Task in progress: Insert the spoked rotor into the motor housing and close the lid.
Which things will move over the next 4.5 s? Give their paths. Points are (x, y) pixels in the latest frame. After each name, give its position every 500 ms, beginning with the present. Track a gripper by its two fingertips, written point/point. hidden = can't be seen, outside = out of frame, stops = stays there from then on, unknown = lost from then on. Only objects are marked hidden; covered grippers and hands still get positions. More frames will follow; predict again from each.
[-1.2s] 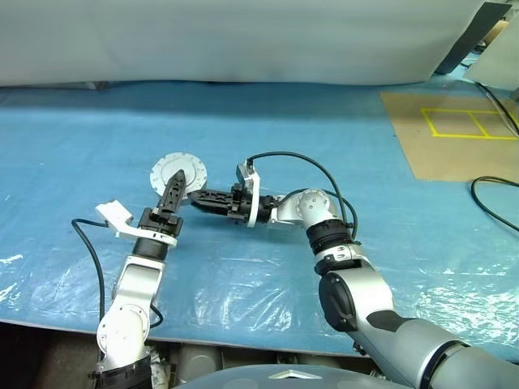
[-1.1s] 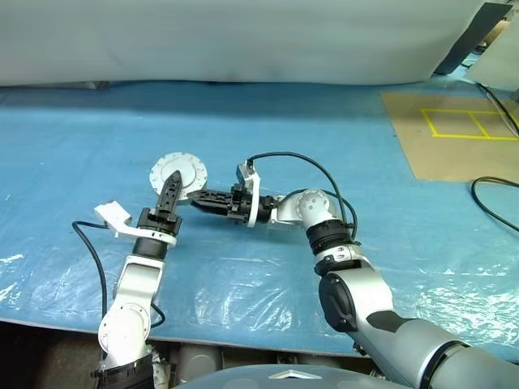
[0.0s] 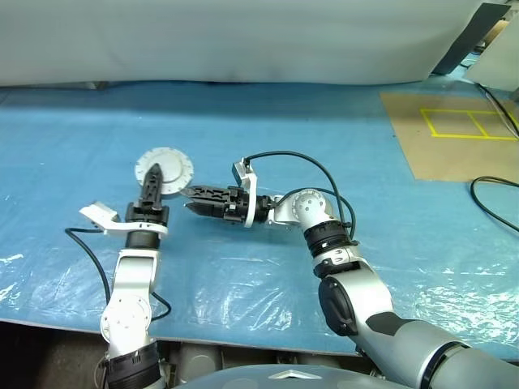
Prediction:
round grey motor housing: (164, 172) (120, 173) (91, 179) (76, 182) (74, 184) (68, 188) (62, 191) stops
left gripper: (157, 163)/(157, 174) (111, 165)/(114, 175) (82, 169)/(88, 179) (56, 171)/(60, 186) (34, 178)/(16, 200) (94, 176)/(101, 193) (139, 177)/(171, 191) (143, 183)/(173, 199) stops
right gripper: (180, 191)/(184, 205) (181, 190)/(186, 203) (183, 188)/(188, 199) (185, 185)/(190, 193) (190, 180)/(205, 174) (204, 193)/(223, 176) (216, 205)/(234, 179) (215, 207)/(231, 180) (212, 209)/(228, 180) (208, 211)/(223, 181)

